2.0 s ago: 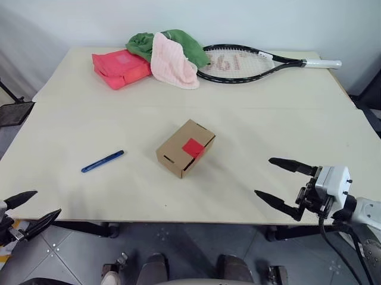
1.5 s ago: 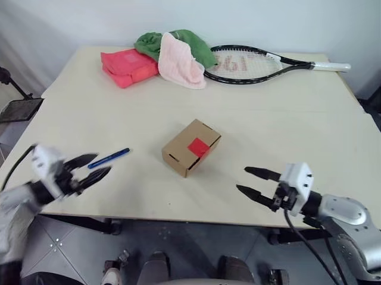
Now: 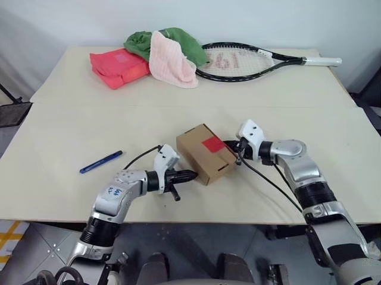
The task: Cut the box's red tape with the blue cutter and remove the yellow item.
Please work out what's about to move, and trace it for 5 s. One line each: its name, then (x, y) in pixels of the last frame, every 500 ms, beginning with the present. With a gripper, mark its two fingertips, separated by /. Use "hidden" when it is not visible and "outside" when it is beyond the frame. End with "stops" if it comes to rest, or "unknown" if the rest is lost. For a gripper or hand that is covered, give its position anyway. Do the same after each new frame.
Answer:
blue cutter: (101, 162) (100, 163) (100, 163) (100, 163) (100, 163) (101, 161) (105, 160) (109, 163) (129, 180) (130, 175) (129, 175)
left gripper: (198, 173)/(198, 175) (135, 169)/(142, 178) (84, 171)/(98, 187) (73, 154)/(88, 173) (84, 156)/(95, 173) (94, 162)/(96, 169) (98, 163)/(99, 167) (106, 164)/(107, 169) (141, 173)/(140, 182) (118, 164)/(121, 186) (120, 164)/(124, 183)
right gripper: (219, 143)/(219, 145) (254, 132)/(248, 146) (247, 142)/(240, 172) (232, 154)/(226, 192) (232, 150)/(223, 188) (234, 146)/(223, 183) (235, 145)/(223, 182) (236, 147)/(224, 183) (244, 158)/(233, 194) (242, 158)/(230, 195) (238, 157)/(226, 194)

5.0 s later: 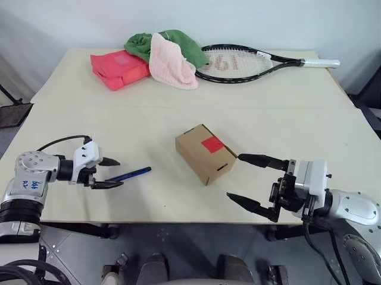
blue cutter: (129, 175) (128, 172) (140, 177) (189, 194) (208, 200) (210, 204) (210, 204) (207, 204) (207, 204) (202, 205) (193, 205)
left gripper: (120, 164)/(124, 183) (123, 172)/(123, 177) (134, 177)/(134, 181) (182, 192)/(182, 197) (200, 198)/(200, 203) (201, 201)/(201, 206) (201, 202)/(201, 207) (198, 201)/(197, 207) (198, 202)/(197, 207) (193, 202)/(192, 207) (183, 202)/(182, 207)
right gripper: (238, 157)/(226, 194) (237, 156)/(226, 193) (241, 159)/(230, 196) (258, 182)/(251, 218) (245, 197)/(243, 209) (231, 198)/(231, 203) (225, 200)/(225, 204) (219, 200)/(219, 204) (202, 202)/(202, 205) (199, 203)/(199, 206) (201, 205)/(201, 208)

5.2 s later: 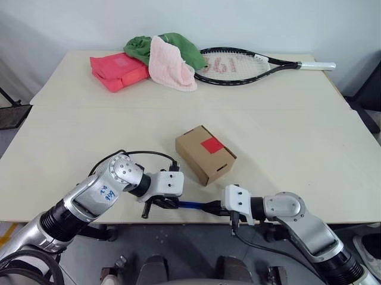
cardboard box with red tape: (205, 155) (206, 155) (207, 155) (208, 155) stops
blue cutter: (189, 205) (187, 205) (186, 205) (189, 205) (205, 190) (218, 179) (223, 177) (222, 176) (231, 169) (254, 151) (277, 134)
left gripper: (179, 202)/(178, 207) (179, 203)/(177, 208) (179, 203)/(177, 208) (182, 203)/(181, 208) (200, 186)/(198, 192) (216, 175)/(213, 181) (221, 173)/(219, 178) (219, 173)/(216, 178) (215, 166)/(214, 171) (208, 151)/(207, 154) (201, 135)/(201, 137)
right gripper: (202, 205)/(202, 208) (211, 205)/(211, 208) (223, 203)/(223, 207) (233, 201)/(233, 204) (235, 185)/(231, 194) (232, 175)/(225, 187) (222, 176)/(217, 183) (217, 176)/(215, 179) (228, 168)/(226, 172) (255, 151)/(253, 156) (283, 134)/(280, 140)

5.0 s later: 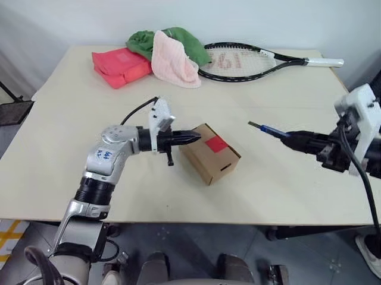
blue cutter: (277, 134) (254, 131) (242, 127) (239, 122) (234, 130) (234, 138) (244, 141) (257, 133) (274, 150) (284, 161) (283, 163)
left gripper: (201, 135)/(201, 137) (203, 141)/(203, 143) (204, 141)/(204, 144) (206, 142)/(206, 144) (206, 142)/(206, 144) (205, 142)/(205, 145) (206, 143)/(206, 145) (207, 144)/(207, 147) (181, 145)/(181, 147) (167, 150)/(167, 151) (175, 156)/(175, 158)
right gripper: (283, 134)/(280, 140) (254, 130)/(252, 134) (239, 126)/(238, 129) (237, 121)/(235, 125) (232, 129)/(231, 133) (234, 136)/(233, 140) (245, 139)/(244, 143) (261, 131)/(260, 136) (284, 149)/(277, 156) (280, 154)/(274, 159) (242, 154)/(242, 157)

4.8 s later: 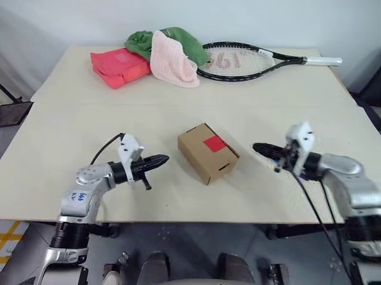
cardboard box with red tape: (208, 153) (202, 157) (199, 162) (199, 169) (200, 169) (200, 169) (200, 169) (201, 169) (202, 169) (204, 170) (205, 170)
left gripper: (169, 157)/(169, 159) (183, 155)/(183, 157) (180, 173)/(180, 175) (178, 184)/(178, 186) (173, 168)/(173, 170) (194, 162)/(194, 164) (195, 162)/(195, 164) (197, 162)/(197, 165) stops
right gripper: (253, 145)/(253, 147) (226, 169)/(226, 172) (220, 176)/(220, 179) (221, 185)/(221, 188) (233, 166)/(229, 173) (216, 161)/(216, 163) (214, 163)/(214, 165) (218, 164)/(218, 166) (218, 164)/(218, 167) (225, 164)/(225, 167) (232, 165)/(232, 167)

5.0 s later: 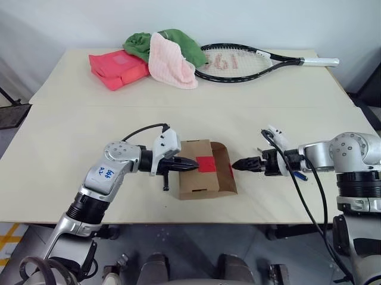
cardboard box with red tape: (205, 170) (205, 170) (202, 170) (211, 163) (221, 157) (220, 156) (215, 156) (216, 153) stops
left gripper: (199, 164)/(199, 167) (199, 164)/(199, 167) (198, 164)/(198, 167) (197, 166)/(197, 168) (197, 167)/(197, 168) (194, 170)/(194, 172) (191, 173)/(191, 175) (186, 159)/(186, 160) (203, 150)/(203, 152) (205, 151)/(205, 153) (189, 154)/(189, 157)
right gripper: (232, 165)/(232, 167) (217, 172)/(217, 175) (210, 171)/(210, 173) (221, 162)/(221, 164) (233, 153)/(233, 154) (229, 151)/(230, 153) (222, 151)/(222, 154) (223, 148)/(223, 150) (226, 145)/(226, 147) (235, 146)/(236, 148) (246, 148)/(247, 151)

